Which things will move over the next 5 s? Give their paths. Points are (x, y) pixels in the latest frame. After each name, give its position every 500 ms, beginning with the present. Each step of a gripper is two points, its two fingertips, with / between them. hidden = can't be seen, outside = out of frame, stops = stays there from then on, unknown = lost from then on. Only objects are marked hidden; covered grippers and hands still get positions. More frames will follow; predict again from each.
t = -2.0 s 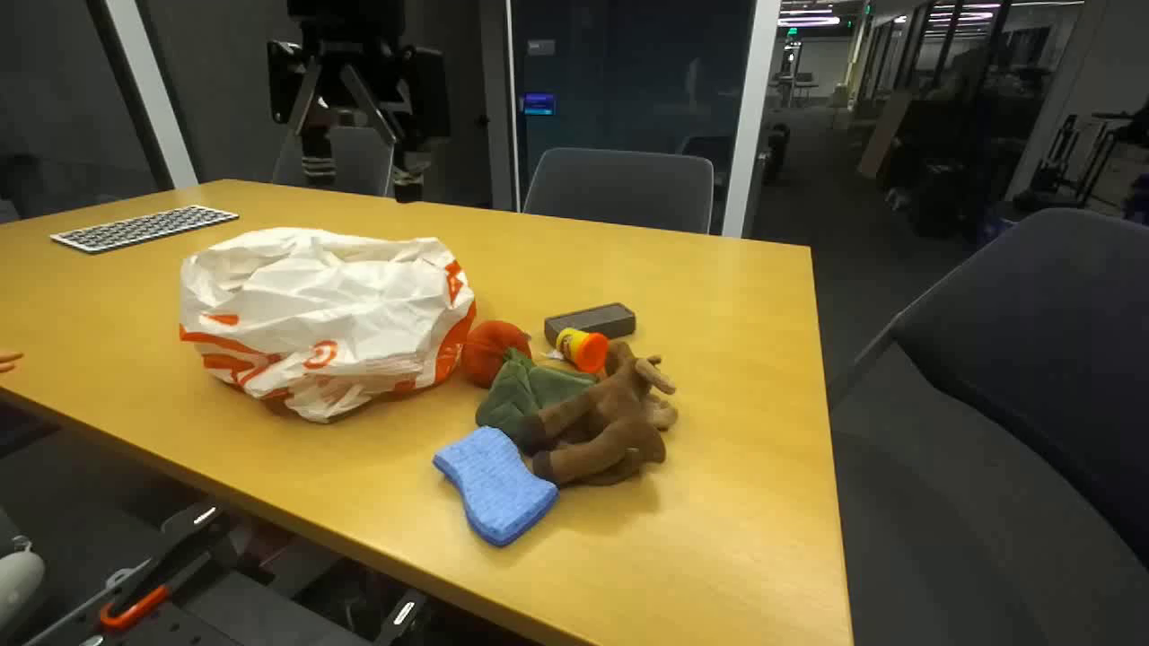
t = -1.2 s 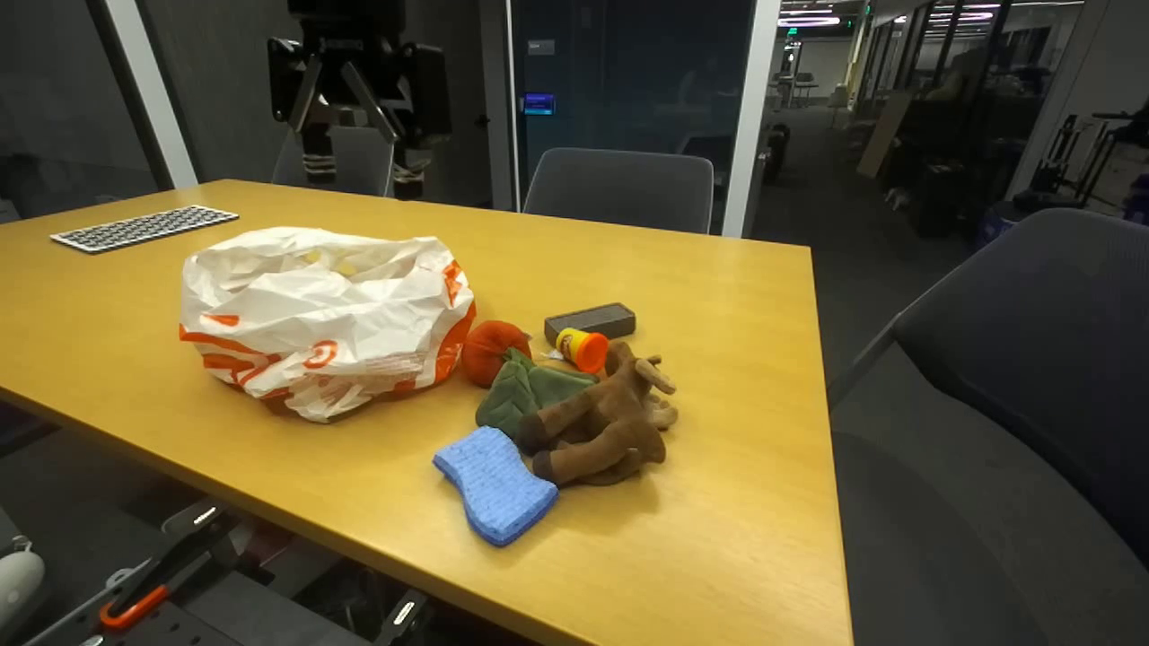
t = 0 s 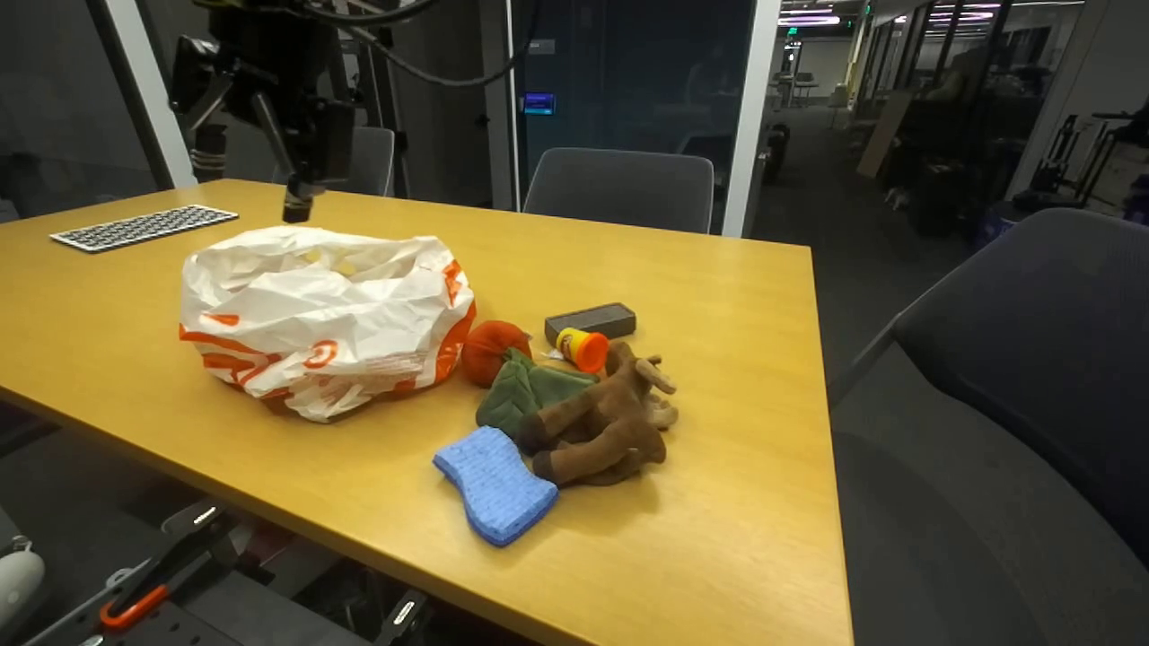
white and red plastic bag: (327, 323) (327, 323) (327, 323) (327, 323) (332, 322) (356, 313) (362, 303) (409, 278) (399, 281) (290, 367) (247, 405)
gripper: (294, 222)/(211, 183) (263, 227)/(173, 205) (274, 265)/(192, 257) (304, 287)/(225, 297) (325, 277)/(277, 293) (340, 287)/(336, 288) (323, 238)/(322, 238) (433, 192)/(431, 193) (427, 230)/(426, 230) (263, 332)/(262, 332) (205, 369)/(174, 372)

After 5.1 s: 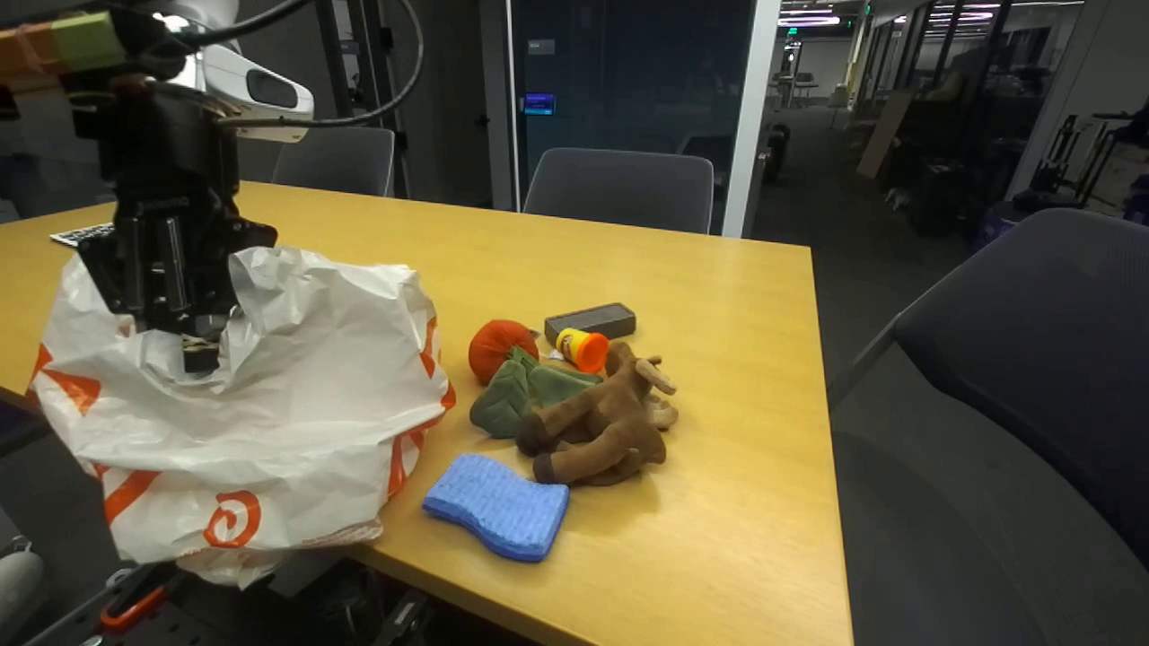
white and red plastic bag: (242, 409) (242, 407) (240, 396) (235, 386) stops
gripper: (206, 369)/(173, 372) (214, 367)/(162, 372) (188, 286)/(84, 316) (189, 192)/(91, 231) (255, 196)/(166, 236) (254, 196)/(165, 236) (279, 71)/(203, 124) (404, 99)/(341, 147) (494, 141)/(445, 180) (516, 151)/(472, 186) (547, 139)/(507, 178)

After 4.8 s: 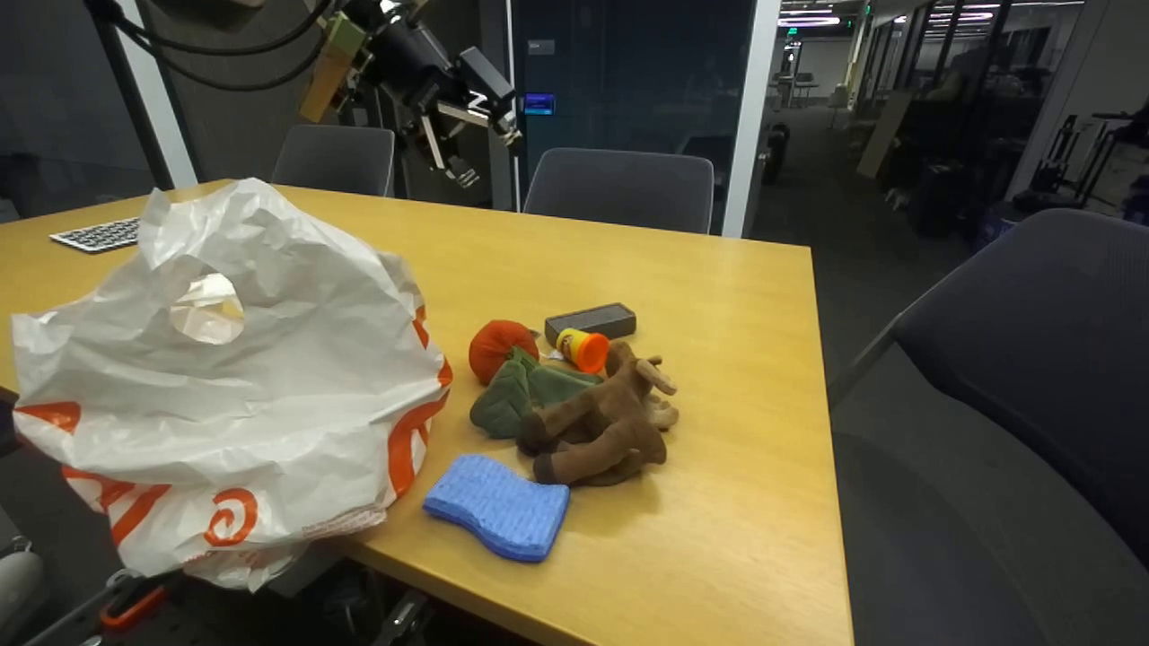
dark grey eraser block: (589, 325) (589, 325) (589, 325) (589, 325) (589, 325) (589, 325) (589, 325) (589, 325) (587, 326) (574, 322) (558, 303)
gripper: (522, 151)/(480, 188) (590, 160)/(551, 196) (596, 231)/(565, 247) (598, 261)/(571, 264) (598, 267)/(571, 269) (560, 274)/(542, 263) (556, 282)/(553, 264) (602, 300)/(602, 286) (632, 327)/(609, 309) (608, 329)/(575, 305) (592, 331)/(571, 314)

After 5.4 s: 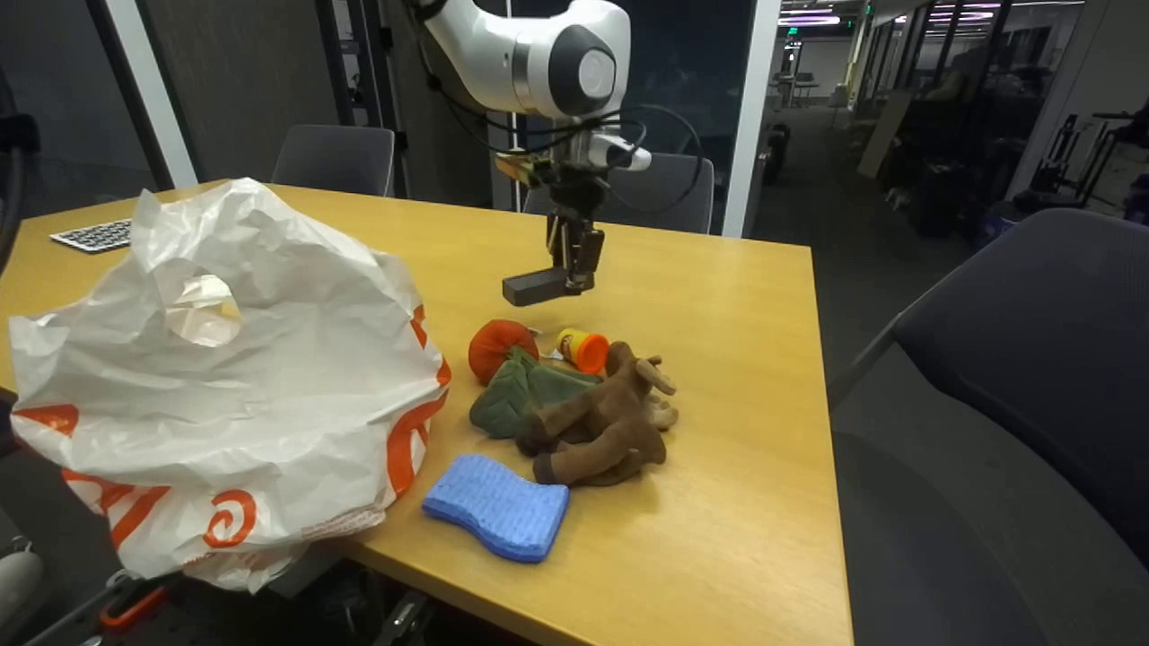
dark grey eraser block: (546, 285) (449, 233) (347, 189) (226, 196) hidden hidden hidden hidden hidden hidden hidden
gripper: (576, 298)/(562, 285) (515, 216)/(516, 212) (362, 215)/(386, 218) (229, 242)/(276, 248) (211, 253)/(287, 262) (311, 192)/(374, 198) (486, 227)/(528, 210) (536, 283)/(584, 265) (550, 317)/(600, 298) (559, 340)/(603, 316) (571, 364)/(614, 338)

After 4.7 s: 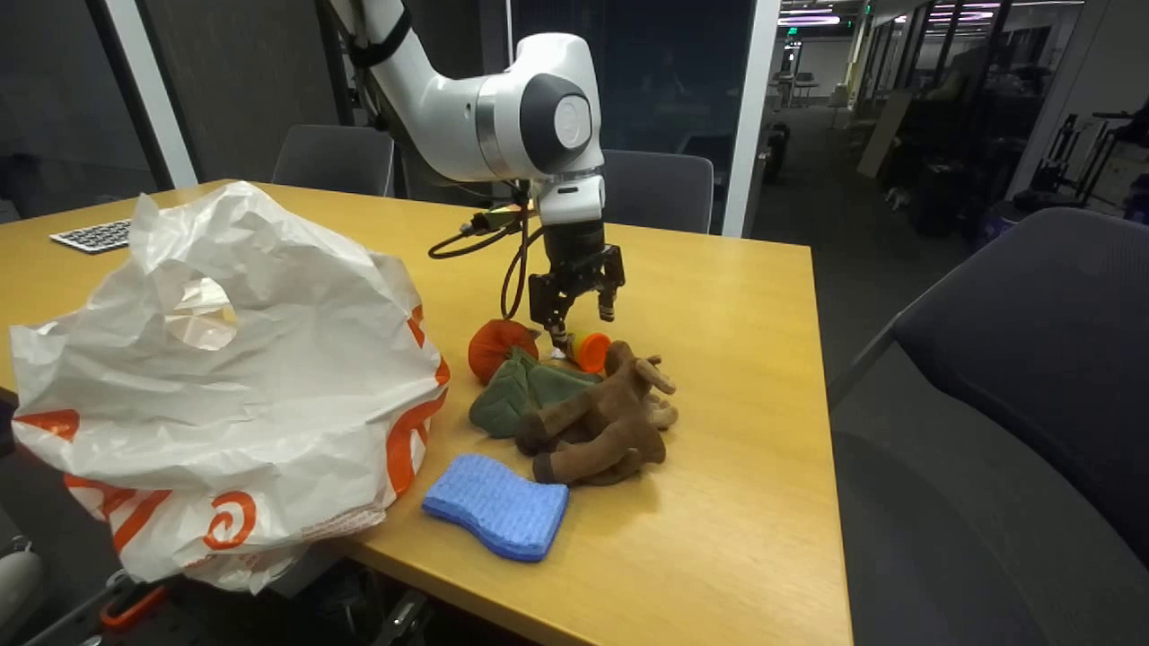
yellow tub with orange lid: (587, 350) (591, 349) (592, 339) (513, 254) (404, 176) (354, 196) hidden (332, 235) hidden hidden hidden
gripper: (564, 350)/(607, 324) (573, 368)/(611, 345) (578, 359)/(598, 346) (538, 276)/(559, 264) (379, 191)/(408, 184) (325, 215)/(358, 215) (320, 274)/(352, 277) (275, 241)/(315, 252) (325, 238)/(388, 250) (500, 276)/(549, 270) (568, 347)/(614, 326)

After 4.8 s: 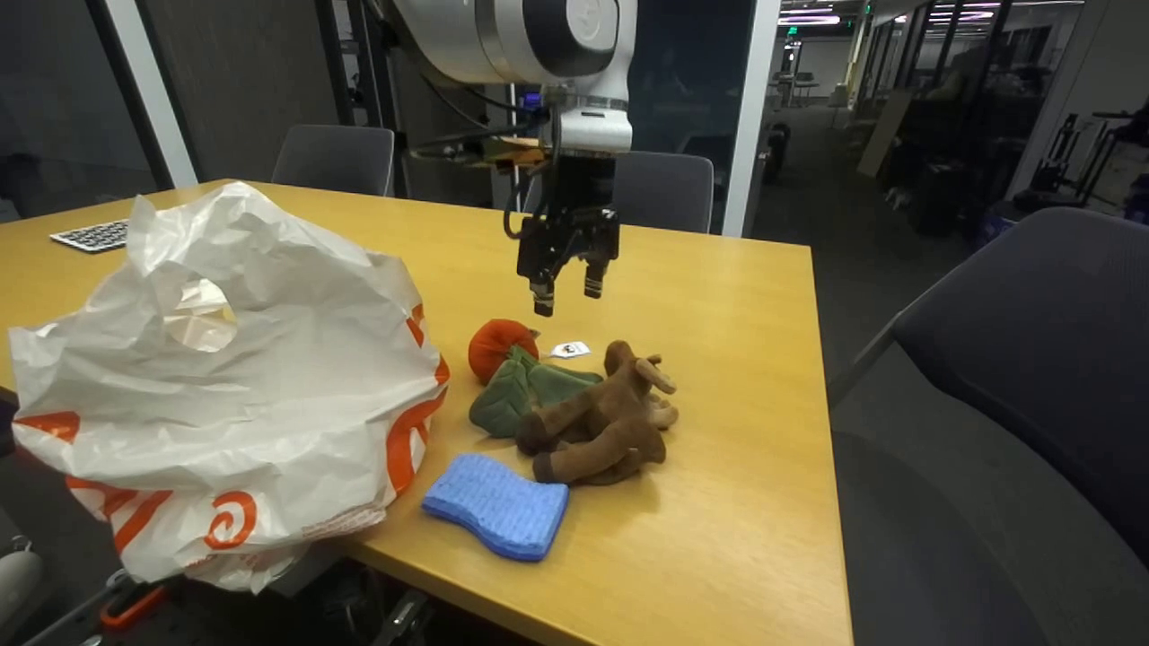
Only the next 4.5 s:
brown plush moose: (605, 420) (605, 420) (603, 427) (607, 414) (592, 341) (554, 234) (497, 158) (418, 159) (333, 224) (248, 289)
gripper: (547, 317)/(593, 301) (598, 374)/(650, 349) (607, 391)/(642, 375) (623, 381)/(631, 377) (607, 288)/(613, 284) (544, 174)/(549, 168) (477, 87)/(479, 80) (379, 85)/(383, 78) (243, 95)/(251, 90) (171, 160)/(233, 150)

